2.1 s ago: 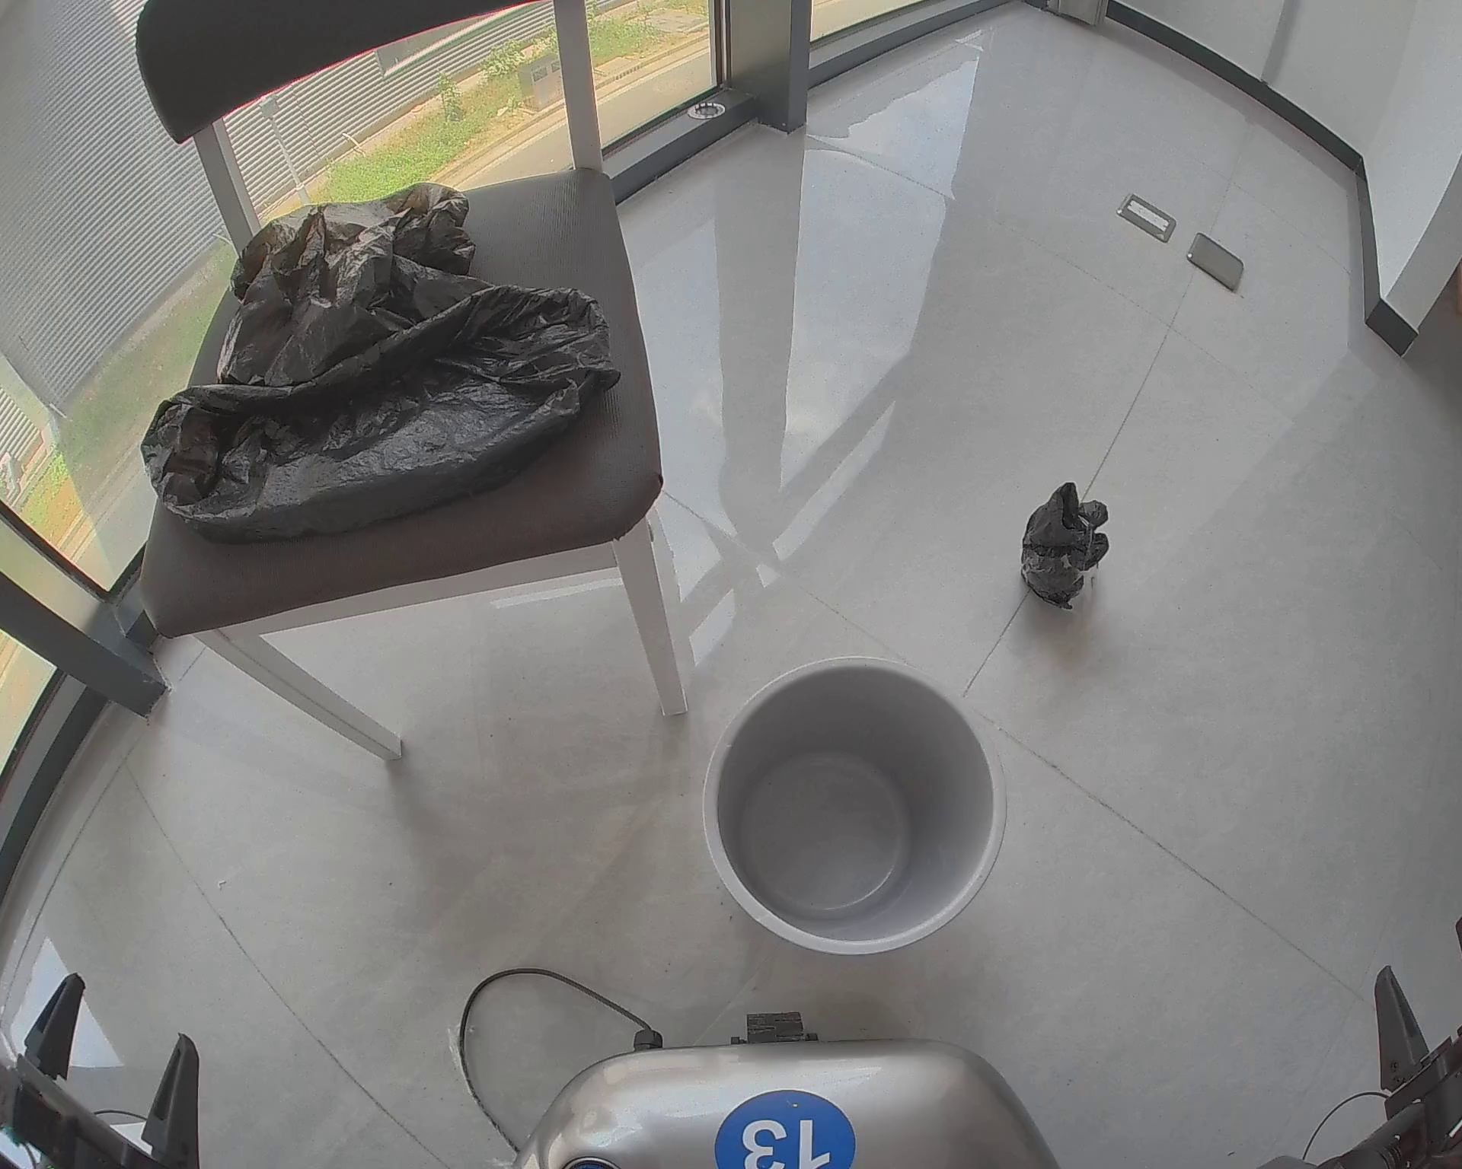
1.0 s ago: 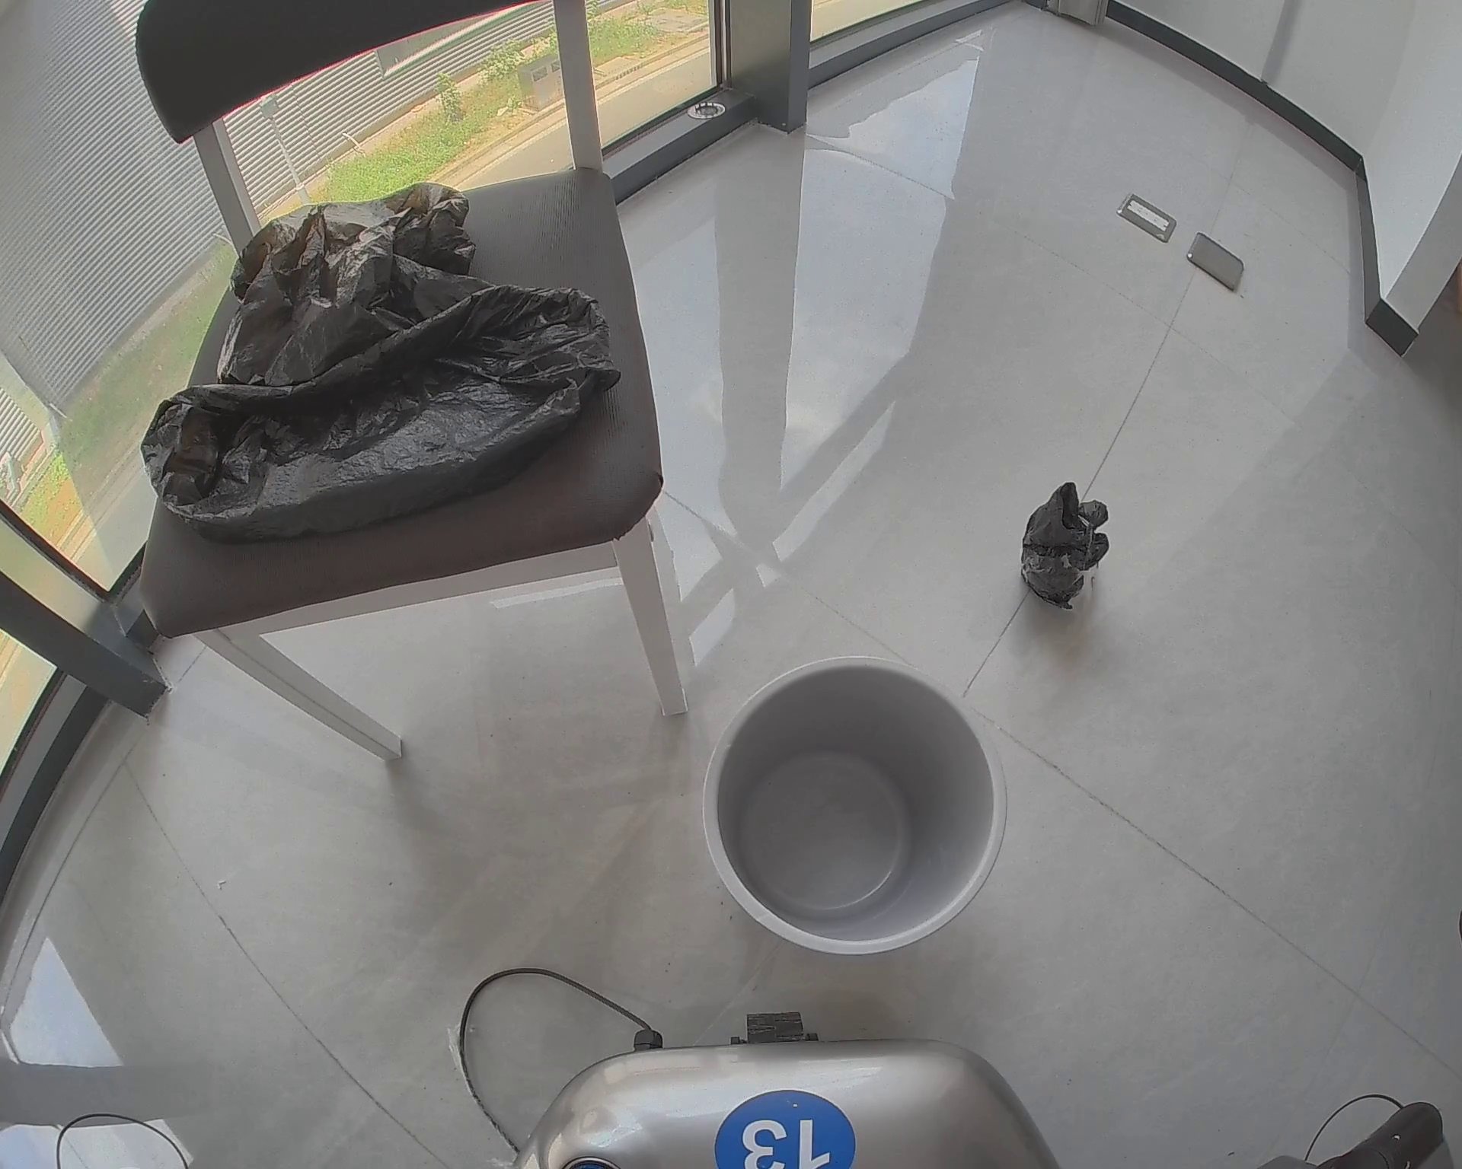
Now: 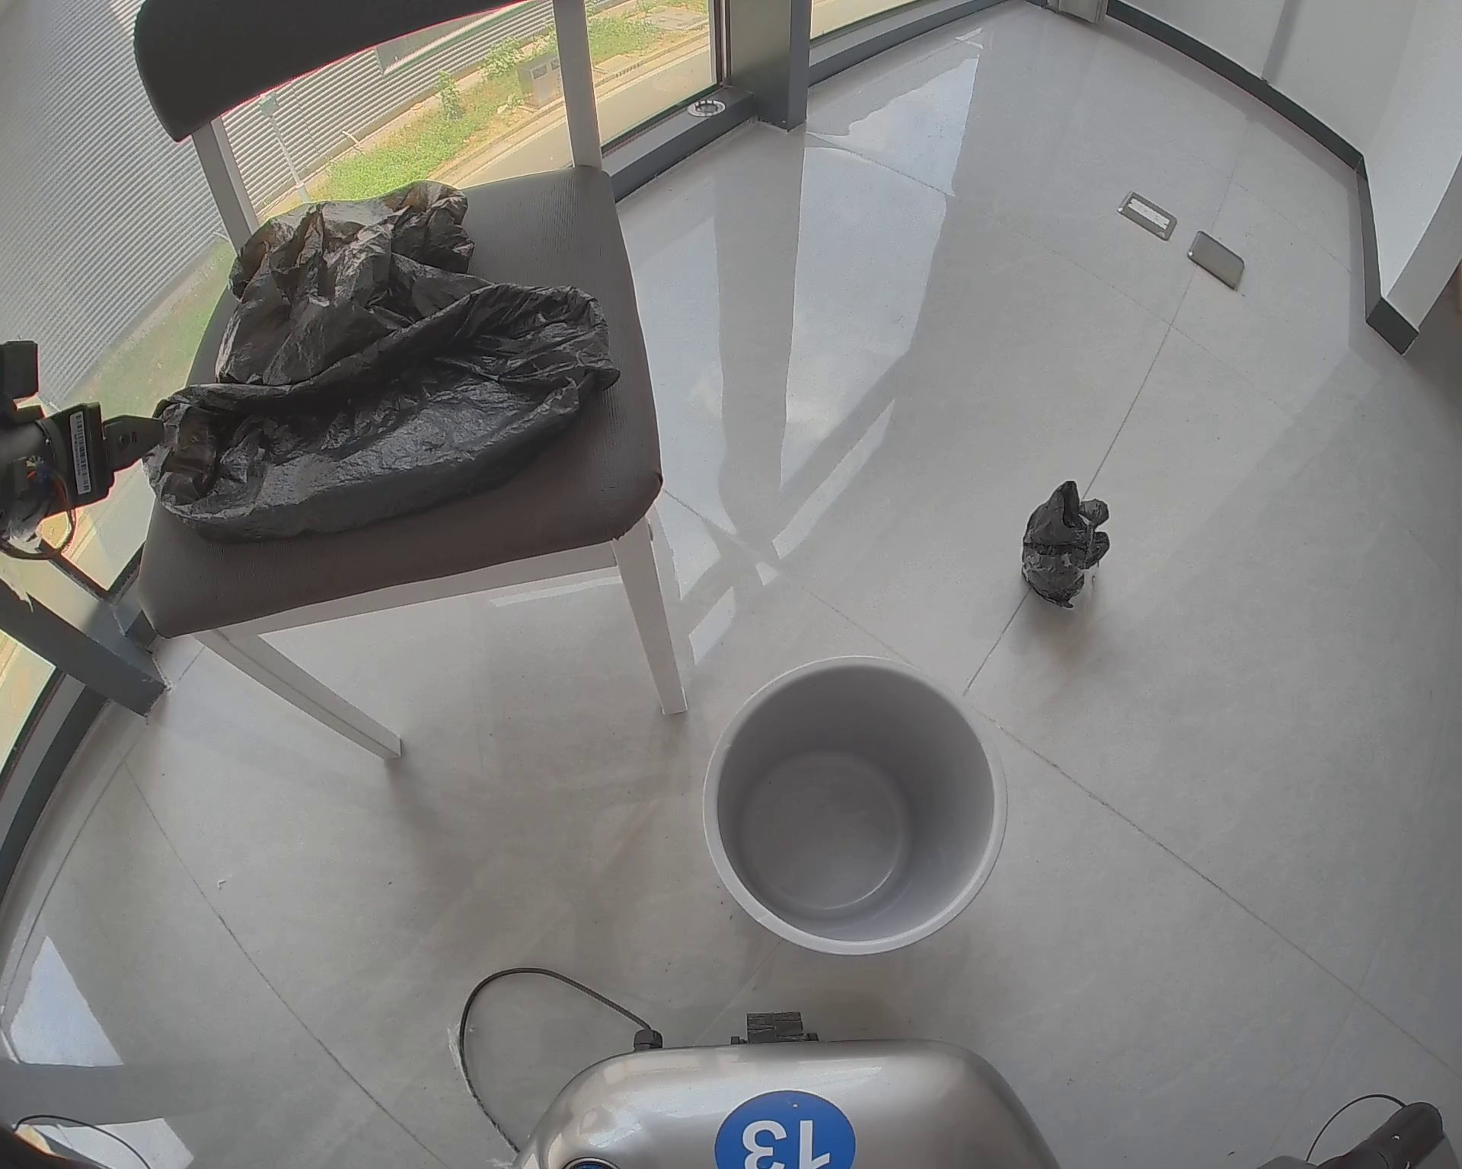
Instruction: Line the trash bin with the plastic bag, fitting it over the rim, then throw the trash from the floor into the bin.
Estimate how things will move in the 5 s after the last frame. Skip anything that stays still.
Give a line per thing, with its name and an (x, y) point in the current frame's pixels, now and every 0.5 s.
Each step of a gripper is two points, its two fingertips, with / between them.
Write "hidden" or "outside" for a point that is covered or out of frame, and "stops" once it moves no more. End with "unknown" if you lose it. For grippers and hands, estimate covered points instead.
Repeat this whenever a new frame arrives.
large black plastic bag: (377, 377) (377, 377) (381, 374) (394, 375) (419, 381) (455, 382) (497, 378) (628, 397) (695, 537) (699, 651) (621, 685)
robot's left gripper: (62, 466)/(160, 438) (79, 457)/(174, 429) (102, 465)/(196, 440) (160, 451)/(186, 444) (180, 430)/(185, 429) (272, 341)/(278, 340) (405, 111)/(413, 108) (667, 90)/(680, 87) (773, 297)/(785, 299) (757, 511)/(767, 515) (667, 450)/(679, 453)
robot's right gripper: outside outside outside outside outside outside (1454, 922)/outside (1431, 825)/outside (1344, 792)/(1406, 669) (1265, 864)/(1326, 719) (1266, 910)/(1328, 760)

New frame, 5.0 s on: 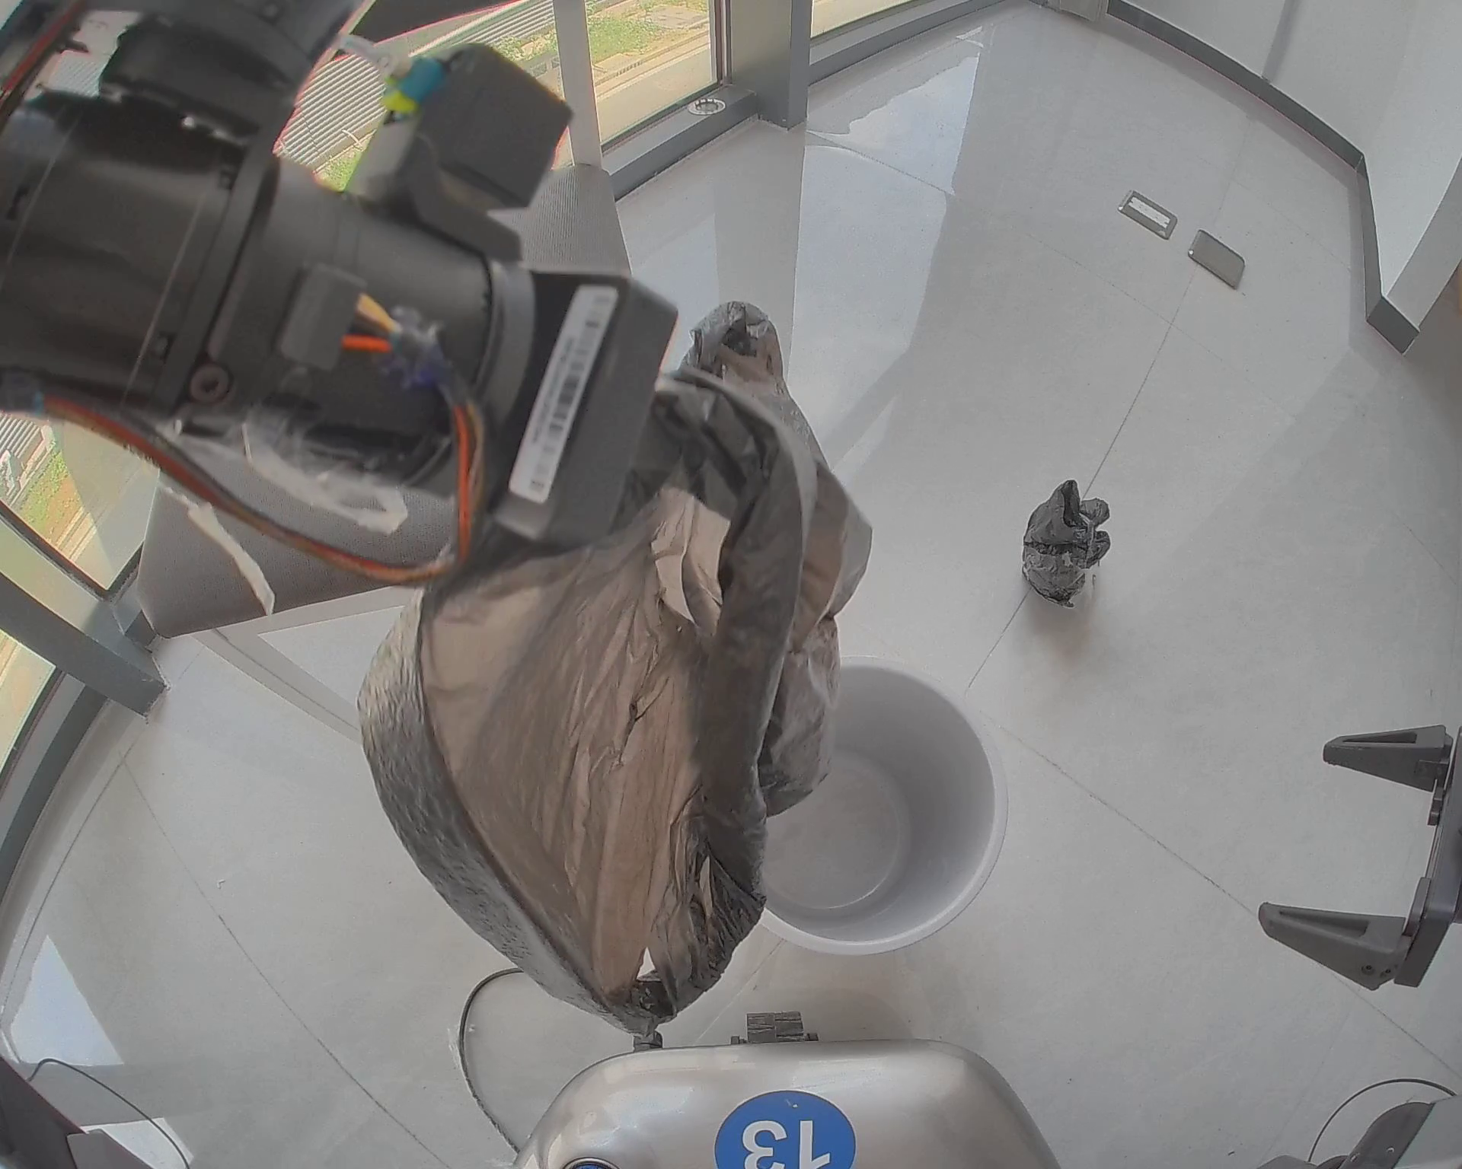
large black plastic bag: (621, 685) (790, 343) (884, 355) (959, 368) (959, 382) (959, 395) (952, 454) (920, 673) (896, 789) (841, 797) (845, 822)
robot's left gripper: (667, 450)/(679, 453) (809, 99)/(822, 97) (948, 56)/(964, 54) (995, 19)/(1010, 17) outside outside (980, 276)/(994, 277) (805, 523)/(815, 527) (722, 702)/(730, 707) (702, 715)/(710, 720) (748, 772)/(755, 776)
robot's right gripper: (1266, 910)/(1328, 760) (1261, 947)/(1324, 790) (1154, 808)/(1228, 673) (1050, 768)/(1131, 652) (915, 639)/(1011, 550) (908, 564)/(918, 557) (946, 661)/(951, 657) (1036, 832)/(1040, 826) (1038, 855)/(1042, 849) (941, 840)/(945, 836) (923, 880)/(927, 877)

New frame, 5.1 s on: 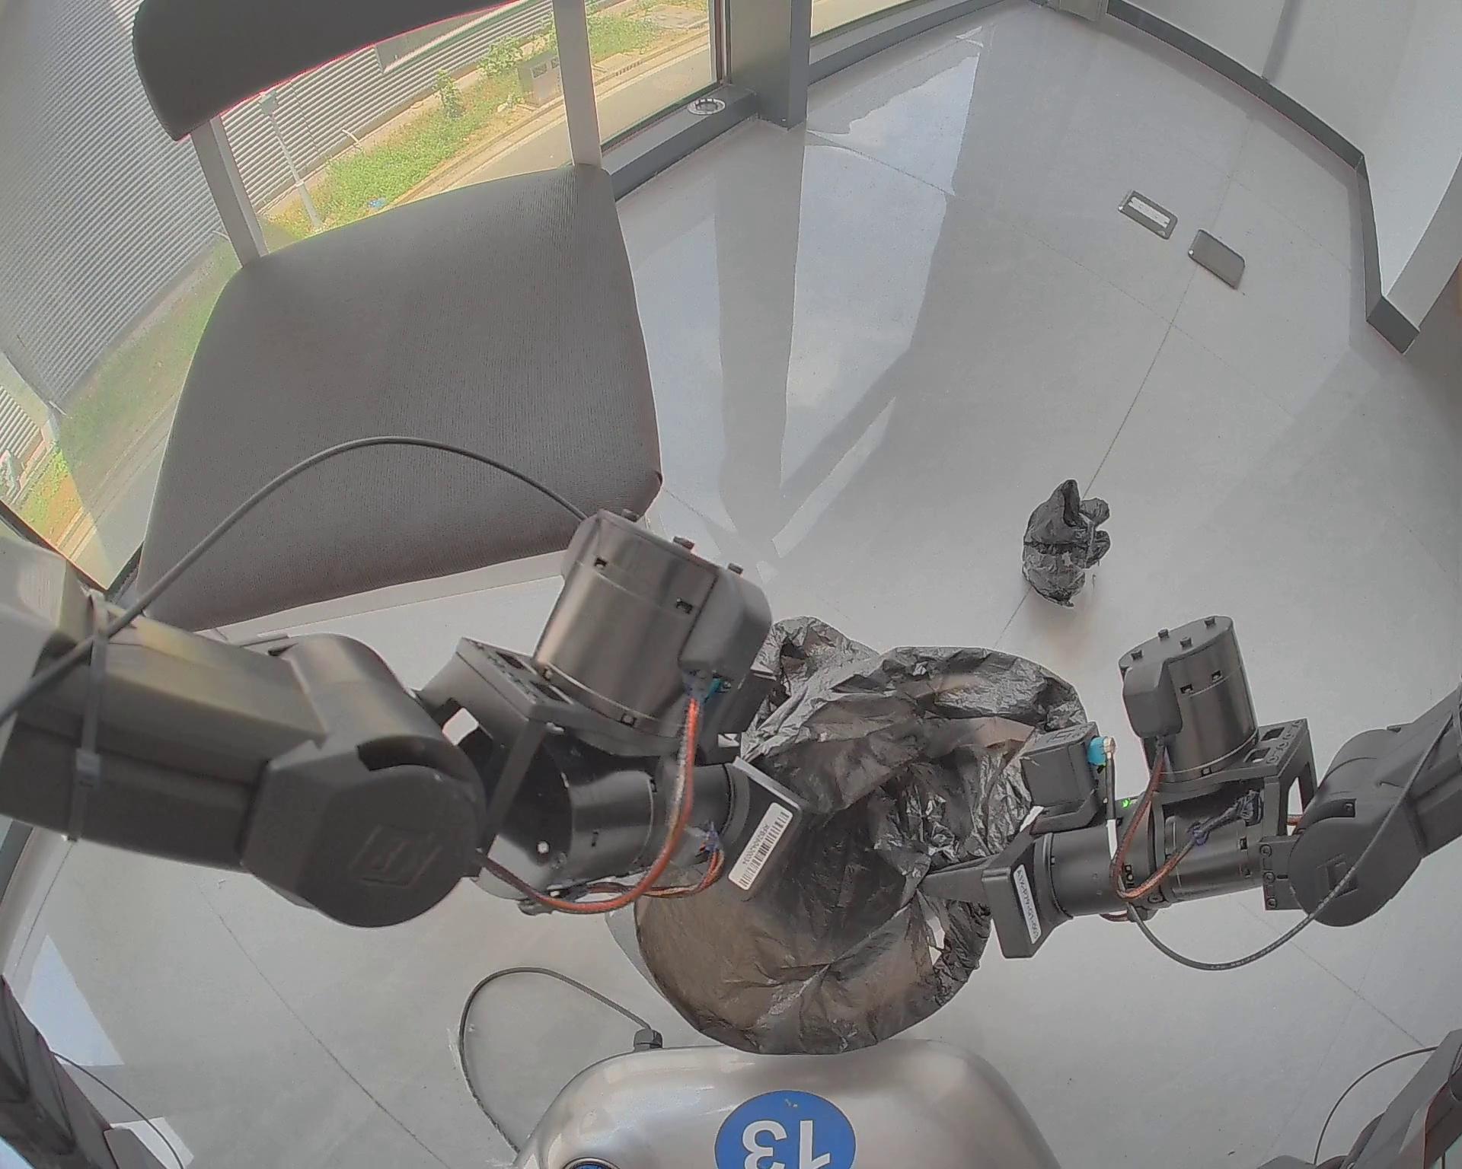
large black plastic bag: (845, 826) (871, 819) (879, 816) (870, 819) (872, 812) (864, 804) (856, 802) (852, 804) (861, 815) stops
robot's left gripper: (756, 782)/(763, 787) (788, 771)/(794, 774) (762, 755)/(768, 758) (763, 739)/(769, 742) (789, 685)/(796, 687) (747, 663)/(754, 665) (721, 665)/(727, 667) (703, 656)/(739, 665) (671, 633)/(796, 667) (717, 543)/(854, 582) (741, 523)/(883, 563)
robot's right gripper: (923, 886)/(927, 882) (963, 847)/(967, 843) (1011, 857)/(1014, 854) (994, 898)/(1064, 836) (1002, 875)/(1078, 806) (1016, 862)/(1092, 790) (1017, 864)/(1094, 791) (1016, 861)/(1093, 789) (1008, 833)/(1085, 763) (995, 818)/(1065, 742) (981, 781)/(1052, 709)

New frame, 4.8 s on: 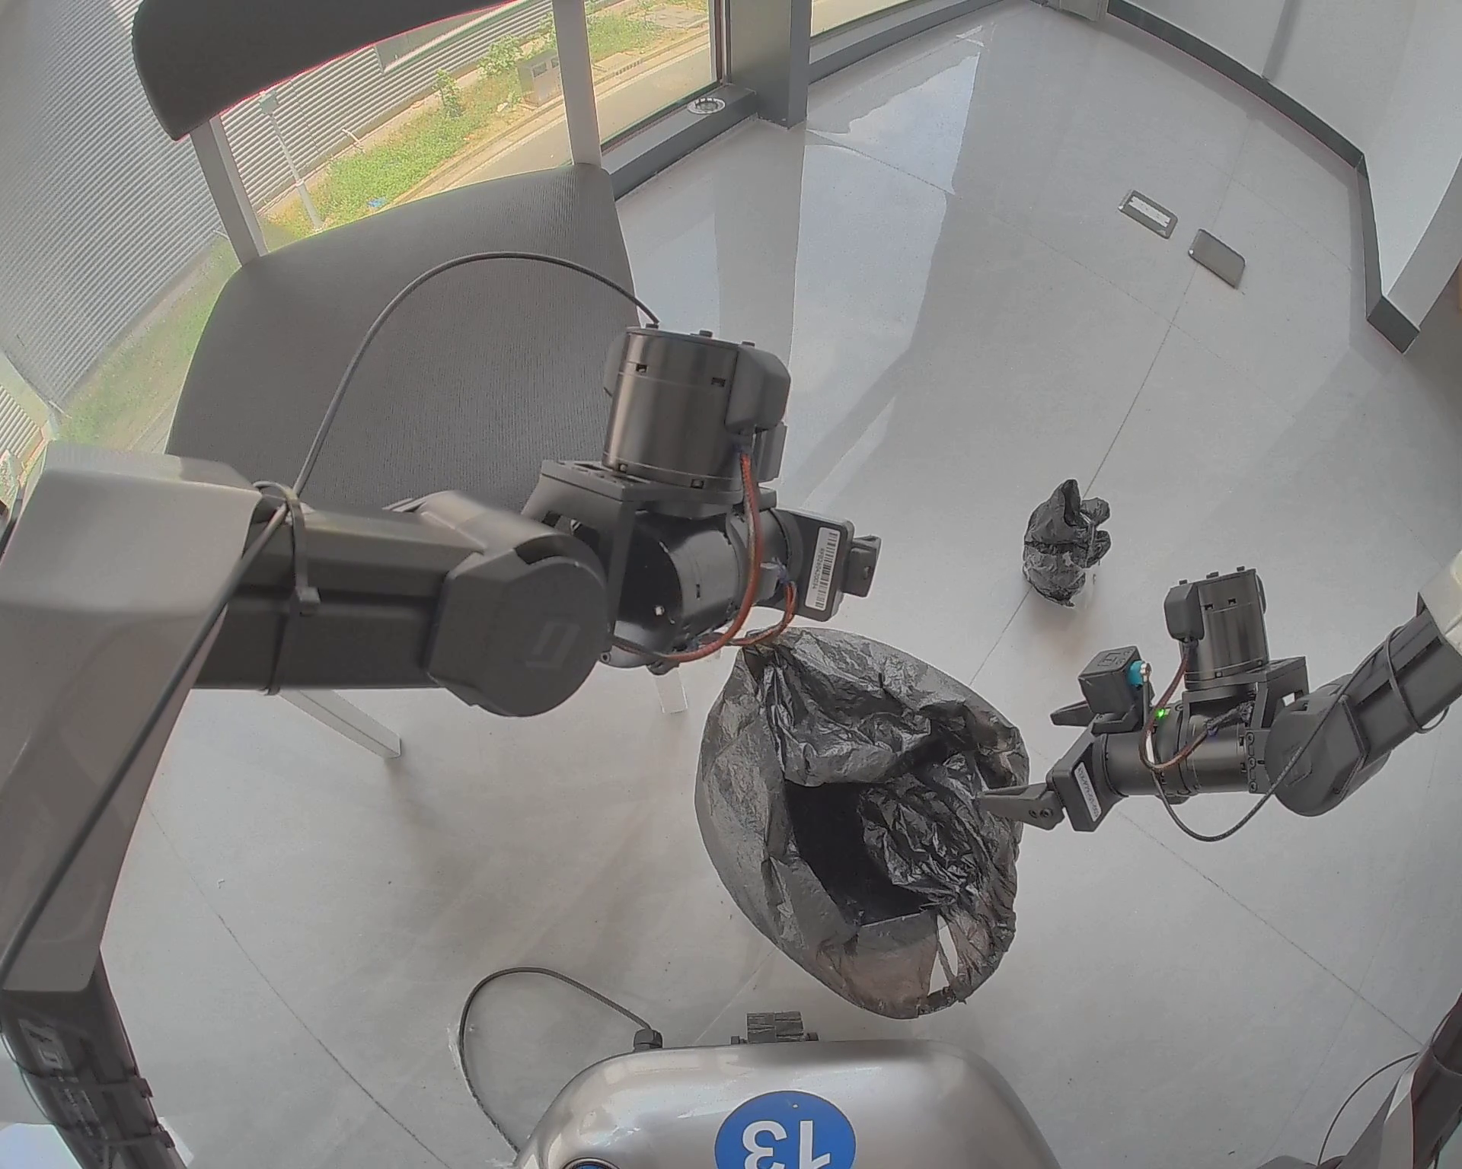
robot's left gripper: (731, 514)/(872, 553) (728, 534)/(871, 577) (705, 541)/(851, 585) (698, 542)/(847, 588) (694, 581)/(839, 635) (672, 639)/(807, 709) (662, 609)/(804, 679) (662, 592)/(808, 662) stops
robot's right gripper: (983, 799)/(1053, 726) (993, 772)/(1040, 724) (1038, 773)/(1040, 770) (1076, 743)/(1079, 740) (1031, 768)/(1102, 696) (976, 799)/(1041, 702) (919, 692)/(980, 589) (877, 741)/(933, 636) (861, 786)/(916, 682) (864, 799)/(921, 698) (856, 811)/(917, 713)

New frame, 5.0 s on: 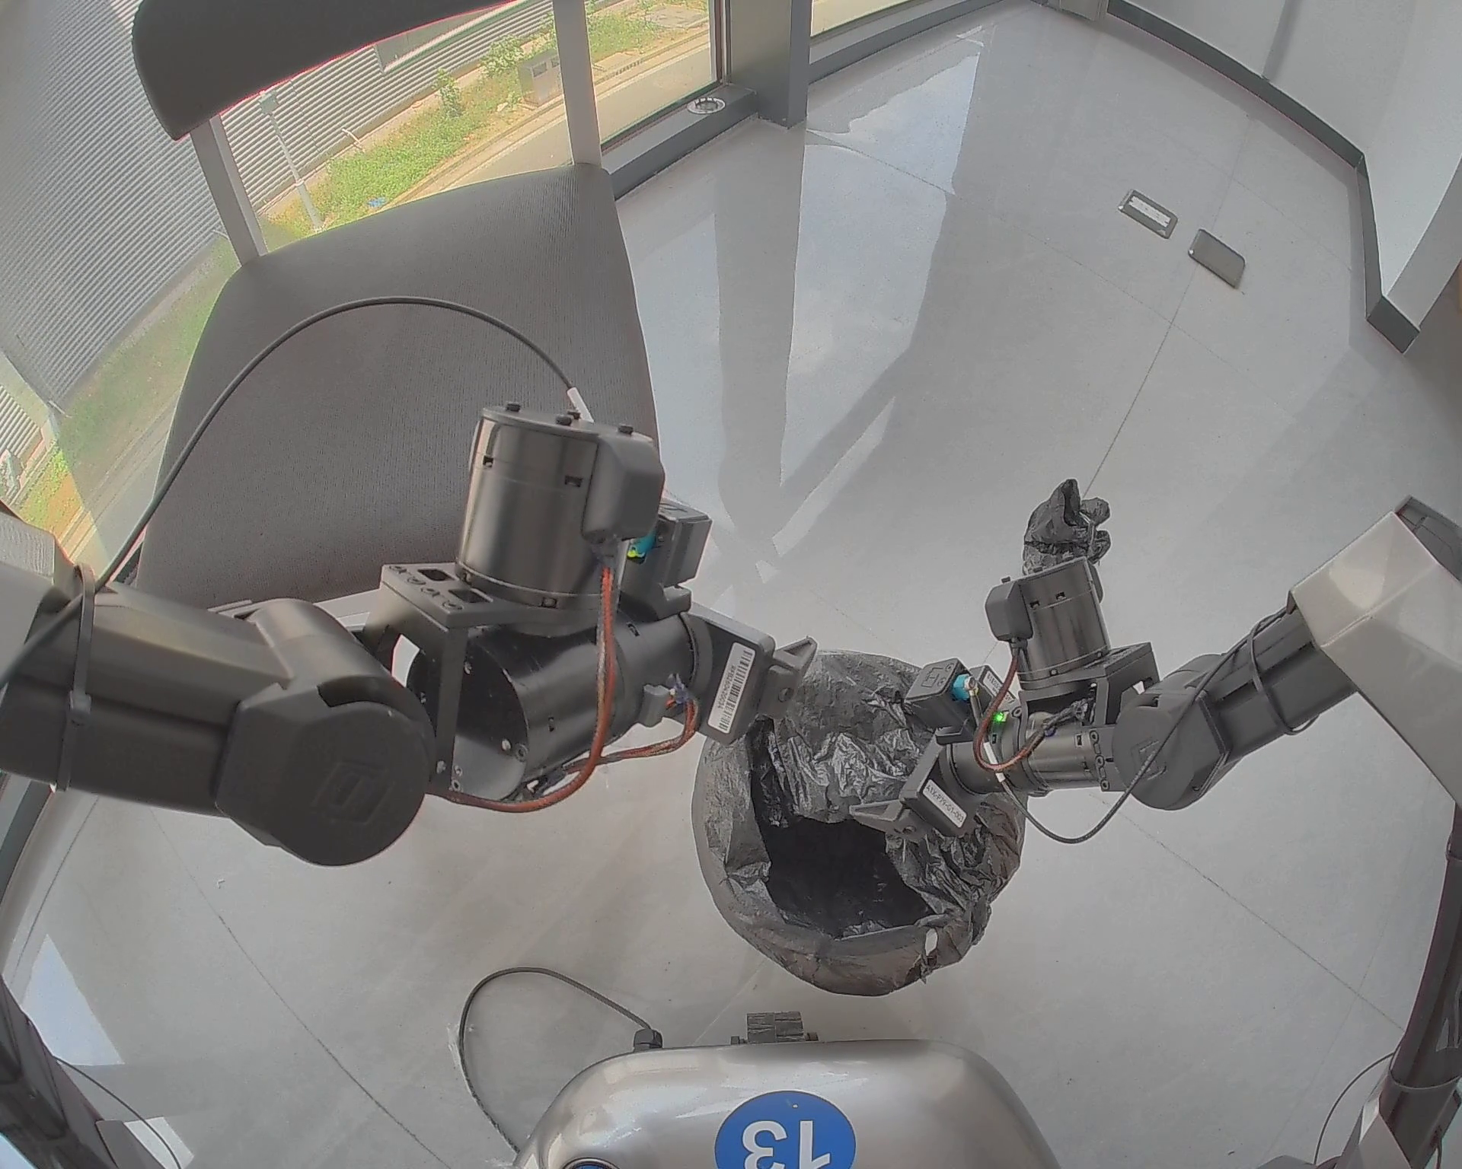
robot's left gripper: (661, 587)/(807, 655) (664, 582)/(810, 650) (664, 581)/(811, 649) (667, 582)/(814, 652) (670, 581)/(817, 650) (673, 559)/(823, 626) (677, 547)/(828, 612) (677, 546)/(829, 612) (673, 546)/(826, 613) (675, 549)/(829, 617) (685, 573)/(839, 646)
robot's right gripper: (856, 811)/(917, 713) (890, 760)/(893, 755) (925, 674)/(928, 670) (894, 742)/(937, 668) (850, 847)/(882, 719) (839, 879)/(868, 755) (841, 842)/(876, 723) (867, 769)/(869, 764) (895, 712)/(897, 706) (926, 670)/(928, 665) (851, 735)/(916, 629)

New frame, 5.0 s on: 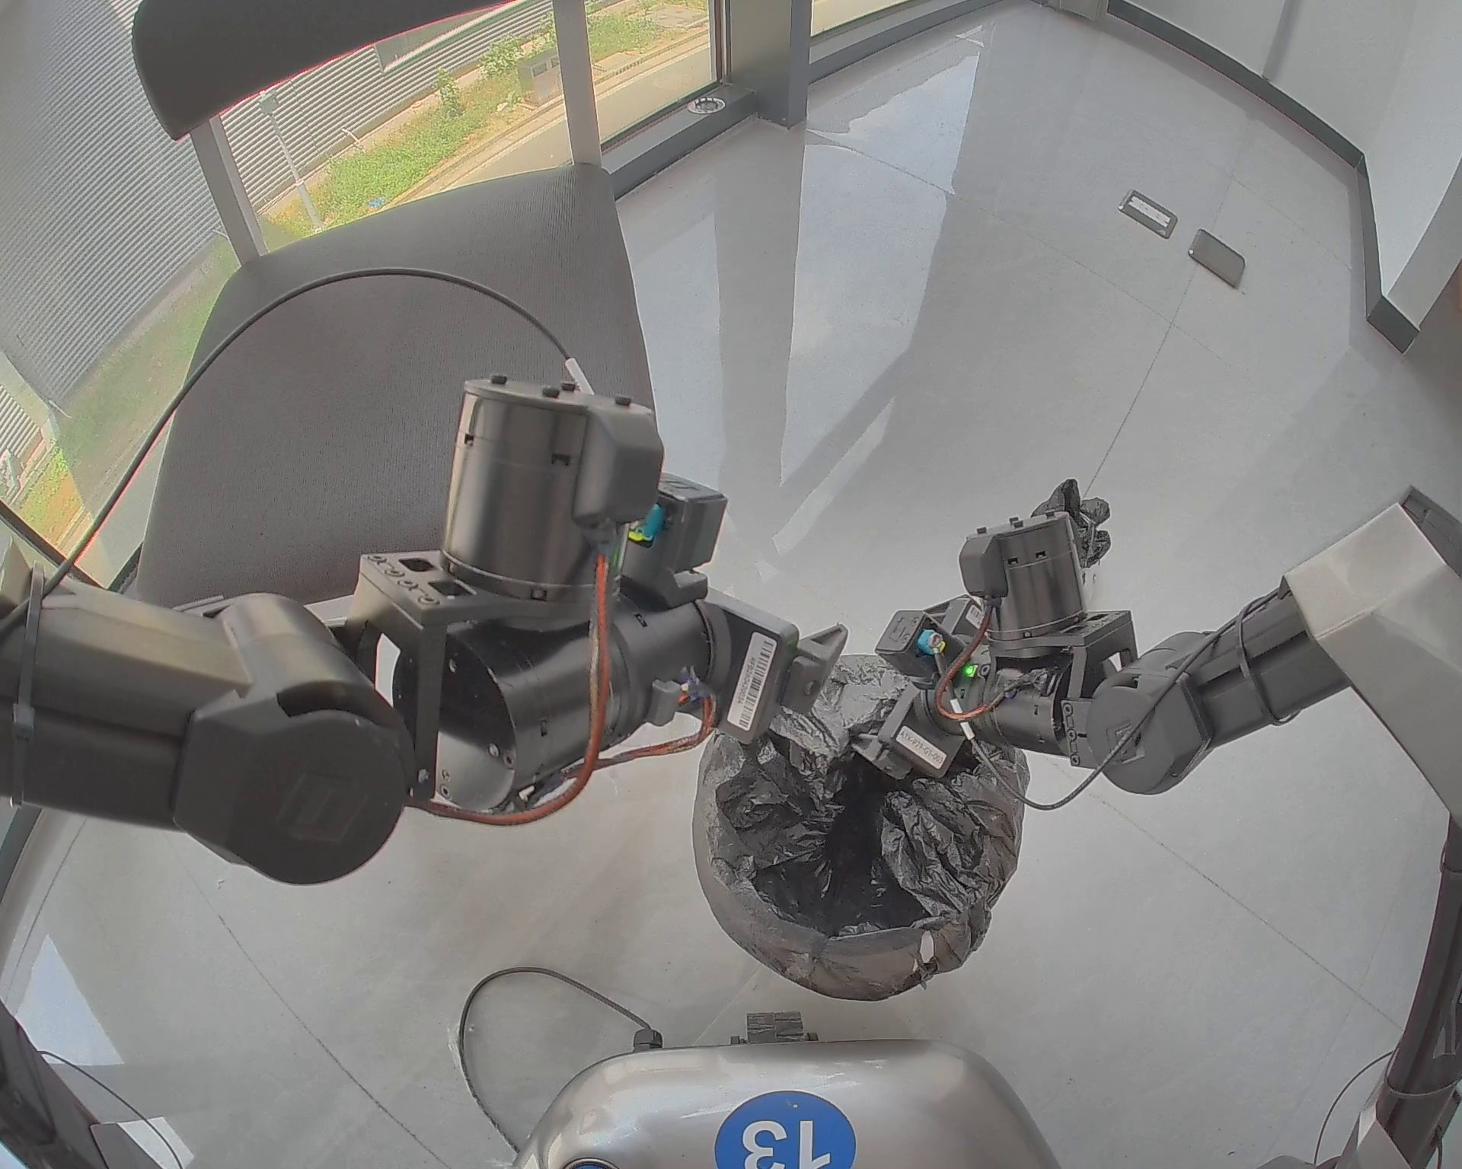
robot's left gripper: (685, 573)/(839, 646) (752, 647)/(898, 733) (815, 703)/(950, 786) (904, 760)/(1024, 833) (902, 770)/(1011, 824) (879, 761)/(987, 804) (897, 750)/(1012, 800) (865, 707)/(986, 756) (859, 719)/(974, 765) (853, 725)/(963, 767) (858, 744)/(965, 781)
robot's right gripper: (851, 735)/(916, 629) (894, 759)/(959, 652) (1017, 694)/(1088, 598) (1101, 665)/(1175, 573) (1121, 659)/(1198, 568) (1128, 682)/(1204, 588) (1129, 699)/(1205, 604) (1133, 720)/(1209, 624) (1133, 735)/(1208, 638) (1132, 743)/(1207, 646) (1131, 754)/(1206, 655)

